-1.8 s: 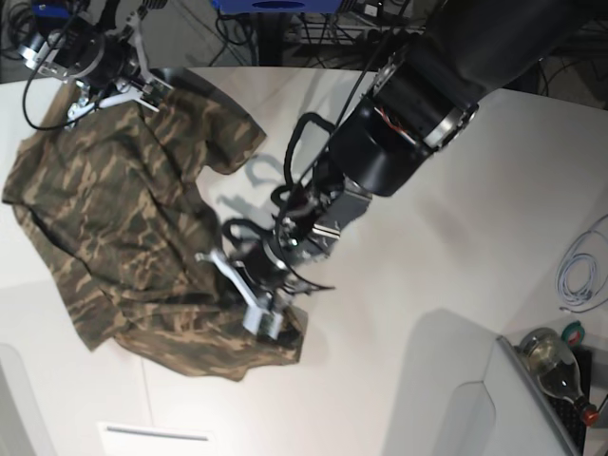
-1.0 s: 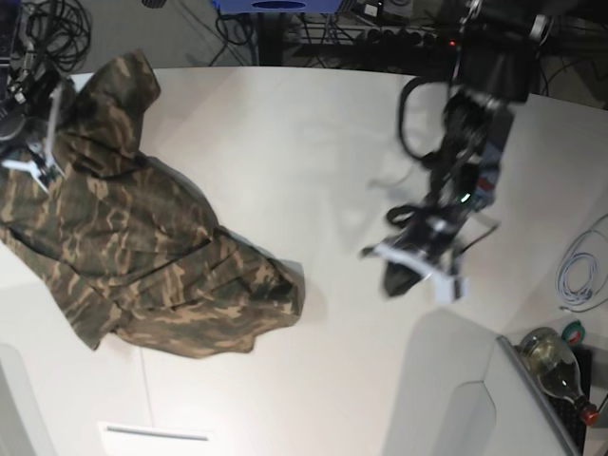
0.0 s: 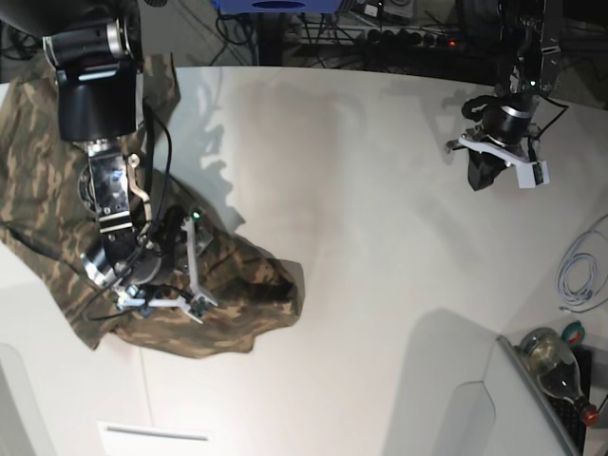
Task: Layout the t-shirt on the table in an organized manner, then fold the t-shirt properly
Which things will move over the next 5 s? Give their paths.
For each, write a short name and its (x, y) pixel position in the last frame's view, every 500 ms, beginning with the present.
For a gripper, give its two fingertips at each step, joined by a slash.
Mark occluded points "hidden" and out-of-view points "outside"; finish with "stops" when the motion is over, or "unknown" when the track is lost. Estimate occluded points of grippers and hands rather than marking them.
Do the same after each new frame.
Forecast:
camouflage t-shirt: (125, 226) (131, 226) (140, 226) (160, 224) (155, 228) (155, 228) (153, 230) (146, 226) (144, 214) (144, 203) (142, 202)
robot's left gripper: (476, 186)/(475, 186) (476, 181)/(475, 181) (478, 190)/(477, 190) (477, 188)/(476, 188) (477, 200)/(477, 200) (476, 188)/(476, 188) (476, 190)/(476, 190) (466, 193)/(466, 193) (332, 209)/(332, 209) (293, 226)/(266, 220) (252, 324)/(225, 314)
robot's right gripper: (201, 259)/(171, 290) (196, 281)/(194, 283) (145, 402)/(145, 402) (137, 331)/(112, 341) (251, 243)/(225, 282) (228, 230)/(199, 258) (227, 217)/(197, 239) (212, 214)/(209, 216) (232, 126)/(230, 129) (208, 104)/(207, 107) (176, 70)/(175, 73)

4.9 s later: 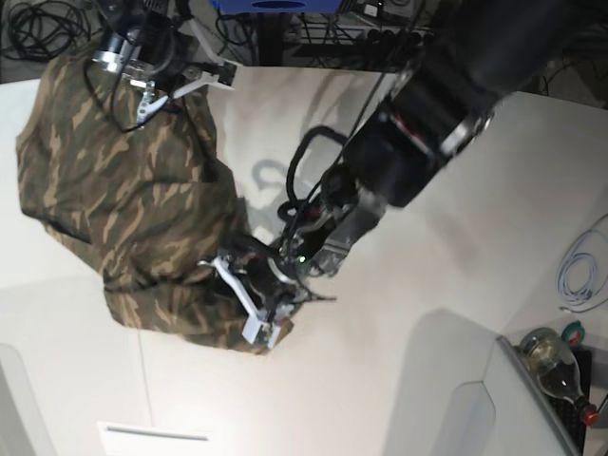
camouflage t-shirt: (143, 199) (140, 211) (138, 217) (137, 217) (137, 217) (133, 217) (152, 241) (158, 260) (145, 266) (147, 261) (149, 261)
robot's left gripper: (241, 304)/(213, 295) (271, 363)/(243, 353) (194, 274)/(193, 273) (292, 264)/(262, 259) (328, 268)/(282, 261) (312, 301)/(286, 298) (337, 401)/(336, 401) outside outside outside (384, 368)/(334, 373)
robot's right gripper: (188, 73)/(187, 76) (98, 82)/(96, 85) (76, 114)/(74, 117) (88, 118)/(86, 120) (88, 114)/(86, 117) (90, 115)/(88, 118) (78, 120)/(77, 123) (56, 119)/(55, 122) (67, 150)/(66, 152) (96, 148)/(94, 150) (100, 121)/(67, 155)

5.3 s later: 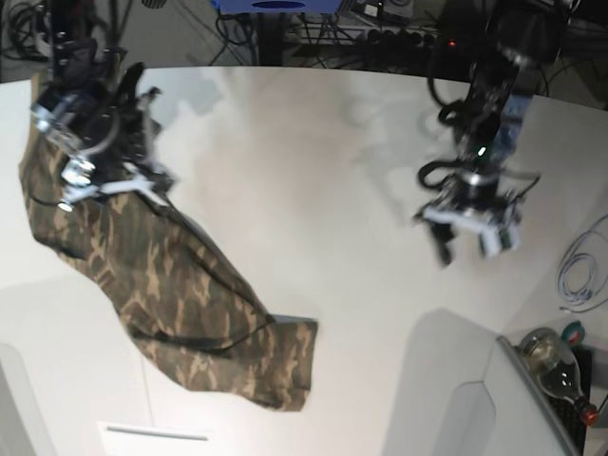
camouflage t-shirt: (152, 261) (150, 255) (150, 257) (150, 258) (150, 257) (155, 249) (169, 238) (183, 226) (186, 223) (186, 223) (193, 223)
robot's left gripper: (477, 257)/(441, 266) (501, 202)/(500, 203) (499, 203)/(499, 203) (499, 199)/(499, 199) (499, 195)/(499, 195) (493, 194)/(493, 194) (482, 194)/(482, 194) (331, 217)/(331, 217) (266, 226)/(238, 191) (205, 262)/(180, 226) (237, 327)/(212, 294)
robot's right gripper: (150, 167)/(129, 192) (206, 199)/(190, 221) (176, 210)/(157, 228) (185, 208)/(167, 226) (182, 207)/(164, 223) (209, 193)/(208, 194) (225, 223)/(224, 225) (187, 263)/(186, 264) (163, 264)/(162, 266) stops

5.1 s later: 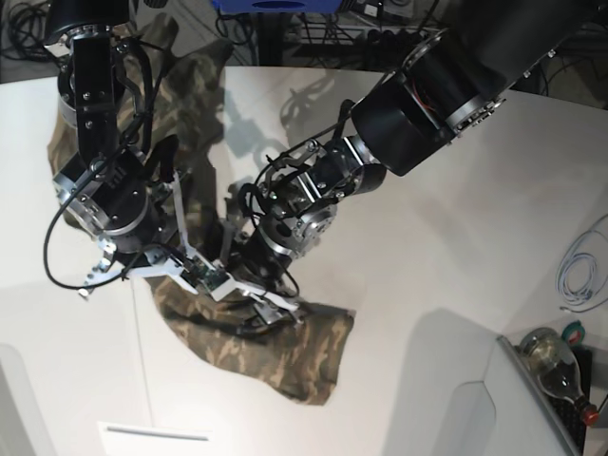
camouflage t-shirt: (195, 223) (231, 211) (229, 210) (226, 210) (224, 209) (193, 217) (192, 226) (182, 217) stops
robot's left gripper: (245, 330)/(220, 297) (280, 345)/(266, 331) (313, 285)/(311, 283) (341, 243)/(340, 241) (339, 246)/(337, 244) (288, 265)/(287, 263) (261, 267)/(261, 265) (262, 302)/(227, 253) (270, 196)/(263, 187) (263, 197)/(246, 161) (265, 197)/(251, 168)
robot's right gripper: (162, 264)/(161, 265) (166, 246)/(166, 247) (111, 166)/(62, 190) (133, 144)/(88, 154) (70, 179)/(67, 180) (41, 266)/(39, 267) (77, 282)/(74, 282) (54, 270)/(13, 279) (66, 204)/(25, 215) stops

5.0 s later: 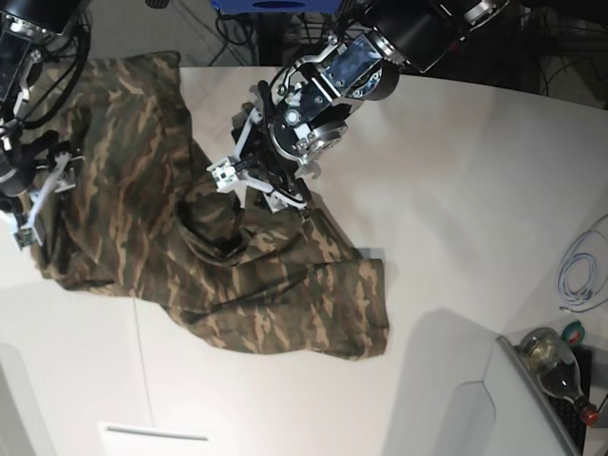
camouflage t-shirt: (181, 217) (192, 214) (203, 212) (207, 208) (206, 202) (206, 202) (206, 202) (206, 202) (205, 218) (204, 235) (203, 237)
robot's left gripper: (265, 197)/(251, 168) (323, 179)/(323, 178) (402, 162)/(401, 160) (391, 124)/(387, 120) (410, 147)/(368, 116) (418, 106)/(418, 106) (409, 90)/(409, 90) (426, 173)/(426, 173) (342, 237)/(342, 237) (356, 309)/(356, 309) (396, 263)/(396, 263)
robot's right gripper: (66, 201)/(25, 212) (90, 172)/(78, 174) (63, 194)/(62, 194) (63, 199)/(62, 200) (49, 207)/(47, 208) (56, 193)/(55, 193) (60, 191)/(59, 192) (57, 196)/(39, 206) (60, 201)/(40, 207) (54, 284)/(36, 283) (23, 231)/(1, 234)

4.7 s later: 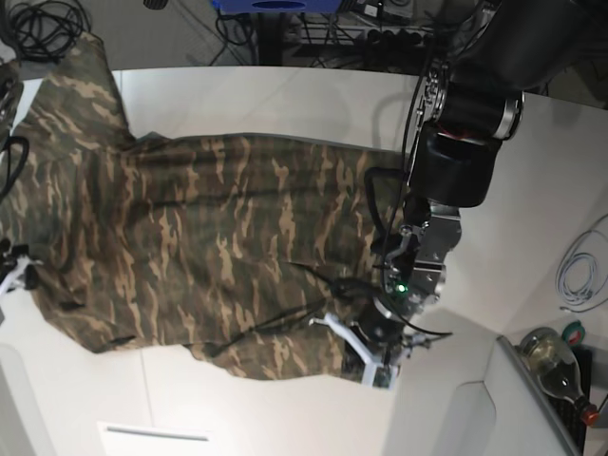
camouflage t-shirt: (203, 237) (203, 237) (203, 237) (203, 237) (203, 237) (203, 239) (204, 245) (204, 254) (205, 262) stops
robot's left gripper: (349, 364)/(349, 364) (446, 200)/(434, 197) (447, 138)/(404, 130) (429, 170)/(393, 174) (391, 174)/(390, 174) (397, 178)/(396, 178) (389, 236)/(388, 237) (384, 229)/(360, 243) (398, 218)/(359, 235) (429, 199)/(428, 199) (370, 230)/(369, 230)
robot's right gripper: (35, 292)/(17, 293) (47, 190)/(23, 194) (67, 171)/(44, 175) (65, 170)/(42, 173) (24, 167)/outside (38, 137)/(37, 136) (25, 212)/(24, 212) (46, 212)/(46, 212) (48, 205)/(48, 205) stops

